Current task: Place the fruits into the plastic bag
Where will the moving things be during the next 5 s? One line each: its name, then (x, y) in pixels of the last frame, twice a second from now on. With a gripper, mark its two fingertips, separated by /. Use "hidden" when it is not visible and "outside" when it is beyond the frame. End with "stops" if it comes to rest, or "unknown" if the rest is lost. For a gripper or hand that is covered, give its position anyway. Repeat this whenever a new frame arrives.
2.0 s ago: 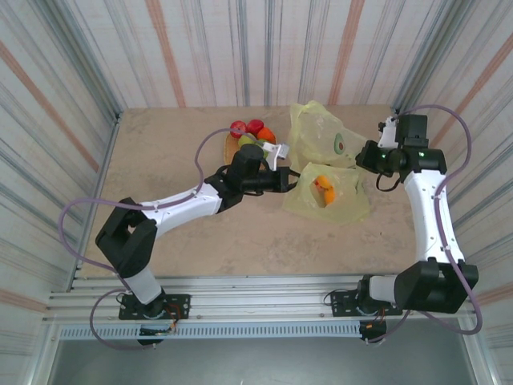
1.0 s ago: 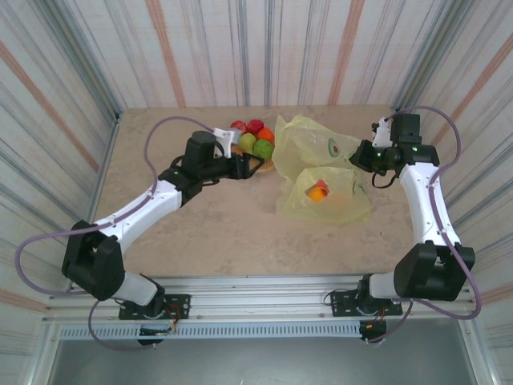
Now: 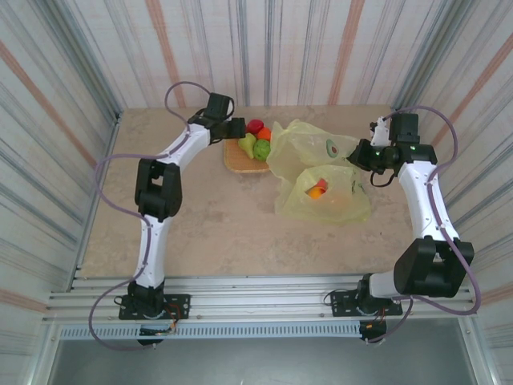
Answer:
red apple: (238, 129) (238, 129) (238, 129) (238, 129) (234, 128) (229, 129) (259, 166) (279, 173) (296, 173) (309, 177) (313, 178)
red-orange peach: (322, 188) (322, 188) (322, 188) (322, 188) (322, 188) (323, 189) (324, 190) (326, 191) (329, 194) (332, 197) (332, 197)
robot's left gripper: (225, 131)/(244, 129) (225, 126)/(244, 124) (228, 128)/(246, 127) (229, 130)/(245, 128) (228, 129)/(242, 128) (212, 120)/(226, 118) (235, 167)/(250, 169) (275, 169)/(290, 174) (283, 169)/(297, 173) (302, 171)/(319, 176) (292, 168)/(311, 173)
robot's right gripper: (348, 157)/(348, 157) (348, 157)/(348, 157) (347, 158)/(347, 158) (346, 158)/(347, 158) (346, 158)/(347, 158) (346, 158)/(346, 158) (341, 159)/(341, 159) (334, 160)/(334, 160) stops

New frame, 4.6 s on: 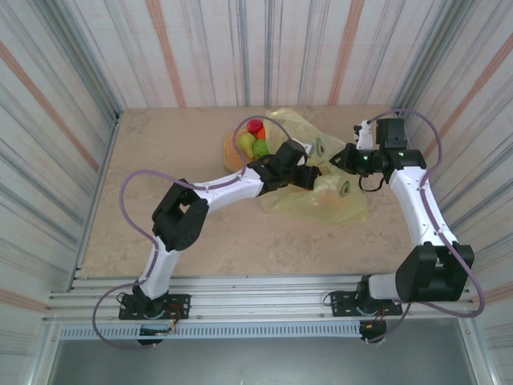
yellow-green pear: (248, 144) (248, 144) (248, 144) (248, 144) (248, 144) (247, 144) (245, 144) (241, 144) (237, 144) (234, 152) (231, 164)
robot's left gripper: (301, 170)/(319, 175) (289, 169)/(308, 174) (266, 179)/(284, 187) (219, 148)/(238, 145) (228, 139)/(247, 135) (236, 138)/(254, 135) (237, 142)/(254, 139) (238, 145)/(253, 142) (233, 145)/(247, 142) (219, 139)/(233, 135) (205, 151)/(219, 147)
robot's right gripper: (331, 161)/(331, 161) (334, 161)/(334, 161) (339, 162)/(339, 162) (344, 161)/(344, 161) (351, 160)/(351, 160) stops

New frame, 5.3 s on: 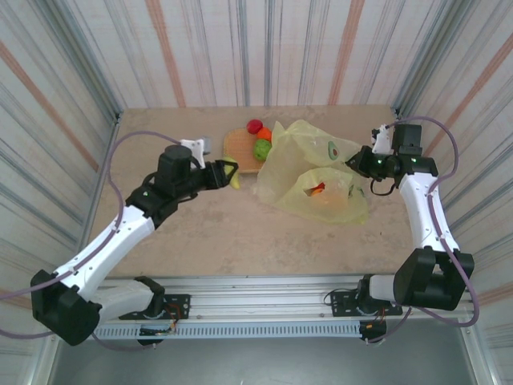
yellow plastic bag: (313, 173) (314, 176) (321, 176) (324, 178) stops
red apple: (318, 184) (316, 184) (320, 179) (322, 177) stops
yellow-green pear: (230, 171) (273, 180) (293, 172) (308, 176) (313, 189) hidden hidden hidden hidden hidden hidden
yellow-orange fruit: (323, 197) (320, 197) (324, 198) (330, 201) (335, 203) (331, 202) (328, 202) (328, 202) (328, 203) (332, 205) (333, 207)
red-orange peach: (337, 196) (335, 197) (339, 198) (343, 199) (348, 199) stops
robot's left gripper: (222, 168)/(236, 166) (265, 174)/(280, 175) (280, 162)/(295, 163) (304, 169)/(318, 171) (310, 186)/(325, 189) (286, 169)/(303, 170) (292, 172)/(309, 175) (279, 157)/(296, 158) (294, 158)/(312, 160) (312, 173)/(328, 177) (315, 179)/(335, 182)
robot's right gripper: (346, 162)/(346, 162) (338, 163)/(338, 163) (333, 165)/(333, 165) (329, 165)/(329, 165) (331, 167)/(331, 167) (333, 167)/(333, 167) (326, 167)/(326, 167) (326, 168)/(326, 168) (324, 168)/(324, 169) (324, 168)/(325, 168) (327, 164)/(327, 164)

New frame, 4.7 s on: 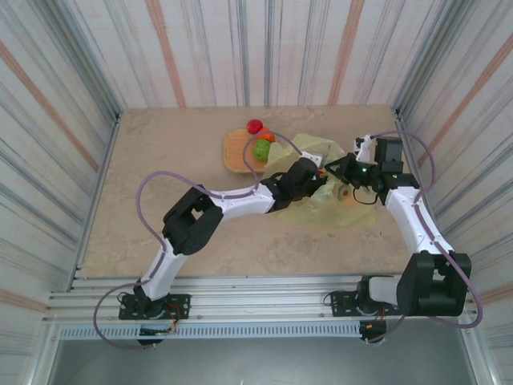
yellow plastic bag: (323, 183) (322, 180) (323, 180) (325, 181) (326, 176) (328, 171) (329, 169) (328, 172) stops
bumpy green fruit: (263, 149) (263, 149) (263, 149) (263, 149) (263, 149) (263, 149) (263, 149) (263, 149) (263, 149) (259, 151) (252, 153)
red fruit with green stem: (255, 128) (255, 128) (255, 128) (255, 128) (255, 128) (255, 128) (255, 128) (255, 128) (255, 128) (251, 130) (245, 135)
orange tangerine: (265, 136) (265, 136) (265, 136) (265, 136) (265, 136) (265, 136) (265, 136) (265, 136) (265, 136) (262, 138) (256, 142)
robot's left gripper: (317, 179)/(334, 183) (310, 178)/(331, 180) (297, 176)/(320, 178) (273, 173)/(295, 177) (257, 191)/(276, 190) (290, 190)/(291, 190) (303, 183)/(305, 183) (275, 169)/(292, 173) (240, 149)/(261, 148) (248, 150)/(271, 150) (254, 152)/(269, 151)
robot's right gripper: (325, 166)/(325, 166) (330, 163)/(330, 163) (334, 165)/(334, 165) (339, 166)/(339, 166) (341, 163)/(341, 163) (349, 158)/(349, 158) (359, 155)/(359, 156) stops

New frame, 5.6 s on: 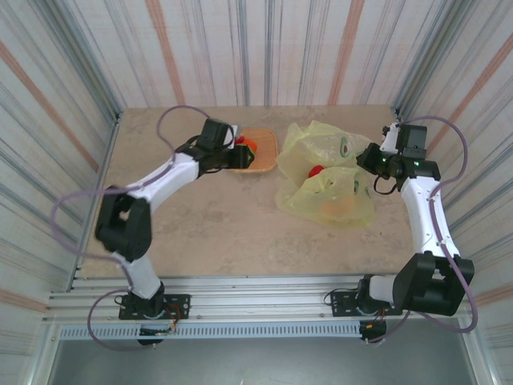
bumpy green fruit: (244, 156) (286, 172) (302, 159) (306, 168) (311, 177) (314, 185) (313, 189) stops
robot's left gripper: (237, 159)/(253, 158) (279, 171)/(294, 181) (293, 157)/(310, 165) (305, 171)/(320, 178) (311, 177)/(328, 186) (305, 175)/(323, 184) (286, 171)/(304, 181) (236, 148)/(257, 150) (223, 140)/(242, 139) (224, 132)/(241, 133) (224, 135)/(241, 138)

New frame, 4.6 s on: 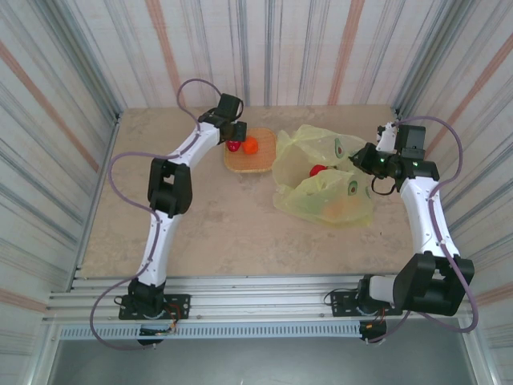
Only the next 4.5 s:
red fruit with green stem: (233, 140) (232, 140) (229, 135) (226, 129) (228, 137) (270, 167) (298, 163) (318, 173) (327, 180) (327, 182)
robot's left gripper: (224, 132)/(241, 133) (224, 136)/(241, 138) (225, 136)/(239, 139) (224, 131)/(238, 133) (218, 125)/(234, 126) (259, 165)/(274, 172) (292, 154)/(307, 160) (313, 172)/(326, 178) (327, 181)/(341, 188) (317, 174)/(332, 181)
robot's right gripper: (350, 157)/(350, 157) (349, 158)/(350, 158) (349, 158)/(349, 158) (349, 158)/(349, 158) (349, 158)/(349, 158) (348, 158)/(348, 158) (341, 161)/(341, 161) (337, 160)/(337, 160) (344, 159)/(344, 159) (346, 159)/(346, 159)

